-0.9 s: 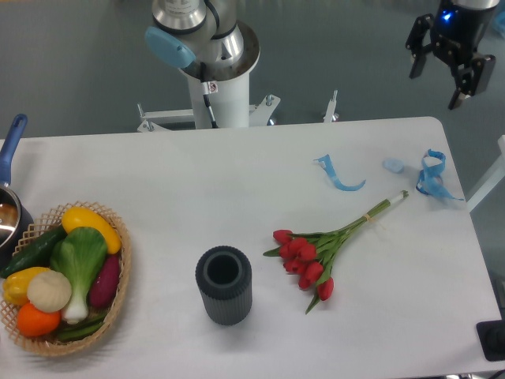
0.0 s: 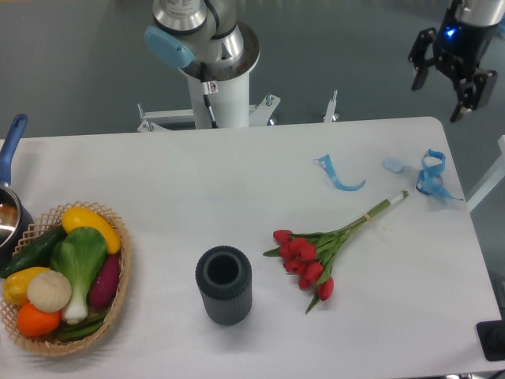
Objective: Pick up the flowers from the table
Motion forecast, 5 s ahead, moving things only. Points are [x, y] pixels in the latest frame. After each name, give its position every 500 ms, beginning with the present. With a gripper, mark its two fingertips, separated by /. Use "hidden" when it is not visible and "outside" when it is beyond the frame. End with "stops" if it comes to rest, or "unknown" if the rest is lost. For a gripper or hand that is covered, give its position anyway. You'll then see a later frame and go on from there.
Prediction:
red tulip bouquet: [326, 247] [326, 247] [326, 247] [326, 247] [326, 247] [326, 247] [326, 247] [327, 248] [330, 249] [339, 251] [327, 229]
gripper: [453, 117]/[418, 89] [432, 152]/[393, 123] [417, 202]/[378, 173] [399, 228]/[364, 202] [380, 242]/[347, 215] [363, 242]/[334, 214] [355, 242]/[331, 218] [349, 239]/[338, 228] [348, 236]/[344, 232] [363, 232]/[357, 229] [341, 219]/[334, 215]

